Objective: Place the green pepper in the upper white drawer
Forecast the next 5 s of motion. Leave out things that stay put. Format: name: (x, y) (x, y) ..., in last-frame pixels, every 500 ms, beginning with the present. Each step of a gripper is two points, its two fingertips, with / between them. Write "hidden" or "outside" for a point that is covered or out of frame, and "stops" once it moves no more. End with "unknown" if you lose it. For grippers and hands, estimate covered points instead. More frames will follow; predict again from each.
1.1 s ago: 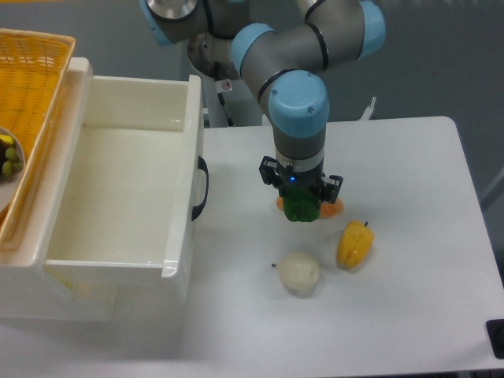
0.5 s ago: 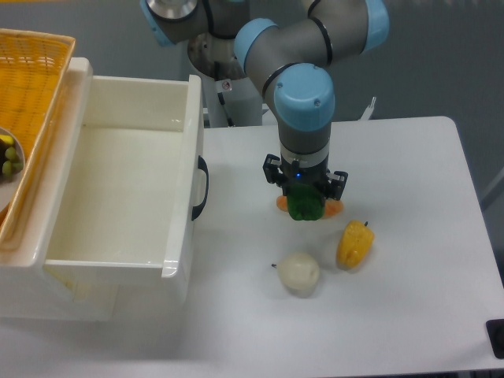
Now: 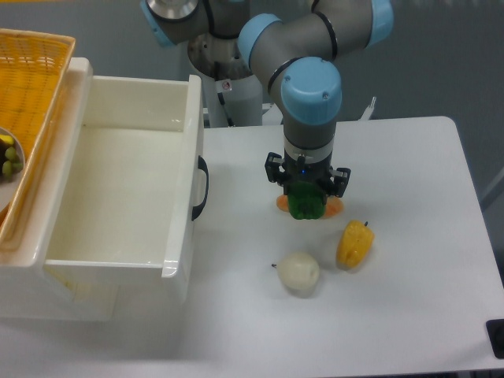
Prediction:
green pepper: (307, 200) (301, 187) (283, 162) (254, 149) (216, 138) (177, 138) (165, 140) (156, 145) (147, 148) (138, 148) (132, 149)
gripper: (316, 199)/(297, 194) (312, 187)/(291, 185) (292, 160)/(270, 161) (269, 145)/(244, 146) (230, 132)/(205, 130) (184, 135)/(158, 133) (180, 140)/(155, 137) (171, 146)/(146, 143) (159, 145)/(134, 141) (152, 146)/(127, 142) (144, 150)/(119, 145)

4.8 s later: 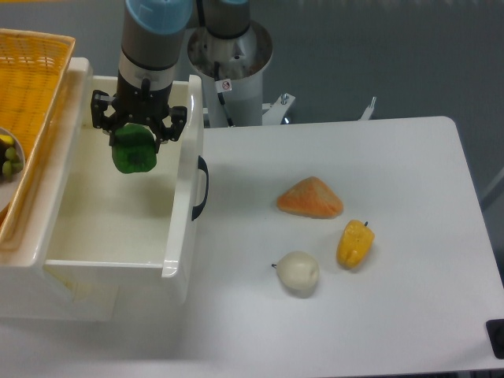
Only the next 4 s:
green pepper: (134, 149) (129, 148) (124, 149) (121, 151) (133, 171) (158, 175) (165, 182) stops
gripper: (146, 150)/(121, 146) (144, 149)/(118, 145) (136, 149)/(109, 144) (135, 152)/(108, 147) (142, 150)/(100, 142) (150, 148)/(102, 140) (152, 143)/(104, 134) (192, 136)/(140, 130) (245, 124)/(191, 117)

